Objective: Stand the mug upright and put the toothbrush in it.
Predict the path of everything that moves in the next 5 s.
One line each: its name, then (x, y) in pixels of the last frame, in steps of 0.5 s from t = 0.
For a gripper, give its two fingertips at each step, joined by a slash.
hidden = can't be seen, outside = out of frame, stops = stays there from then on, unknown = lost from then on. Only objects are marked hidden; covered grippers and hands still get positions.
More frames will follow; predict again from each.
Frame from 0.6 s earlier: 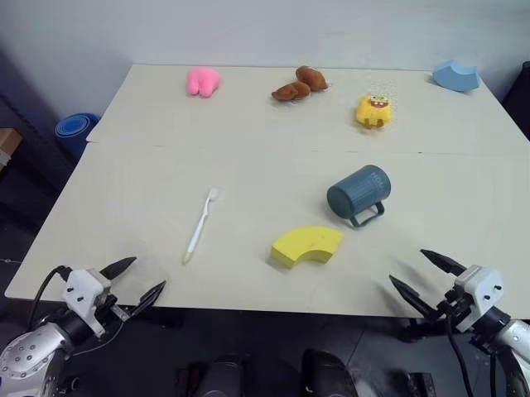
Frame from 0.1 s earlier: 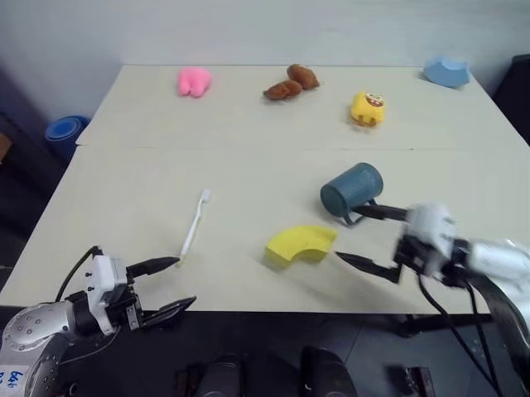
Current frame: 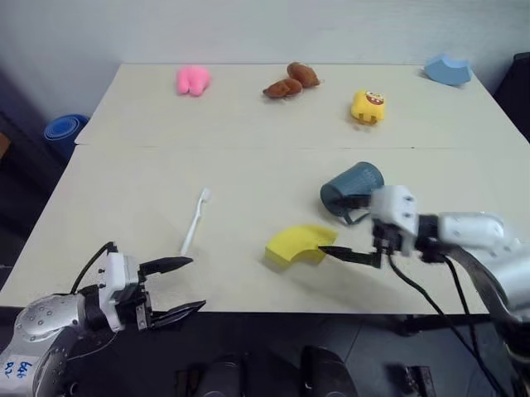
yellow curved foam block: (301, 243) (372, 229) (444, 214) (491, 206) (493, 210) (495, 214) (487, 210) stops
dark teal mug: (352, 191) (349, 189) (346, 187) (344, 186) (346, 187) (347, 188) (347, 187) (344, 186) (344, 186) (333, 188) (315, 188)
white toothbrush: (194, 227) (191, 227) (188, 227) (187, 226) (188, 226) (190, 225) (183, 228) stops
left gripper: (194, 260)/(206, 301) (209, 249)/(222, 290) (224, 237)/(238, 279) (228, 228)/(243, 268) (210, 234)/(226, 271) (192, 239)/(210, 273) (188, 237)/(206, 269) (187, 237)/(207, 269) (189, 237)/(208, 270) (187, 238)/(208, 270) (185, 235)/(208, 266)
right gripper: (331, 201)/(317, 247) (390, 201)/(376, 235) (449, 201)/(436, 222) (476, 202)/(462, 214) (425, 202)/(416, 211) (375, 201)/(370, 207) (361, 199)/(358, 205) (361, 198)/(357, 203) (364, 194)/(362, 198) (354, 186)/(352, 191) (336, 176)/(335, 181)

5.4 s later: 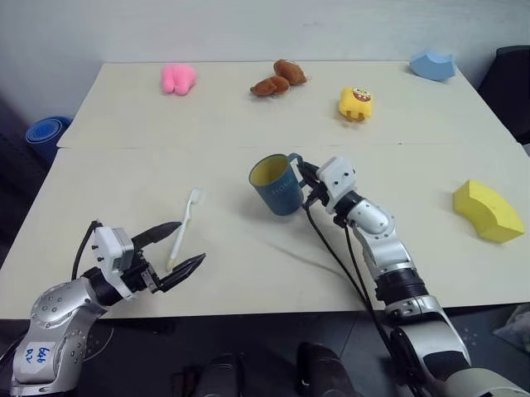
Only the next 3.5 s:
yellow curved foam block: (489, 211) (490, 212) (491, 212) (492, 212) (503, 219) stops
dark teal mug: (277, 184) (291, 195) (294, 195) (294, 195) (303, 196) stops
white toothbrush: (183, 228) (185, 227) (187, 227) (187, 227) (188, 223) (267, 150) (330, 123) (330, 179)
left gripper: (182, 223)/(206, 254) (170, 221)/(195, 251) (41, 283)/(80, 291) (172, 239)/(175, 245) (195, 224)/(192, 228) (266, 162)/(266, 166) (320, 119)/(328, 130) (316, 135)/(330, 155)
right gripper: (298, 159)/(296, 165) (337, 170)/(316, 193) (369, 217)/(358, 262) (369, 218)/(356, 265) (365, 219)/(350, 265) (383, 222)/(362, 265) (393, 223)/(366, 263) (395, 219)/(366, 259)

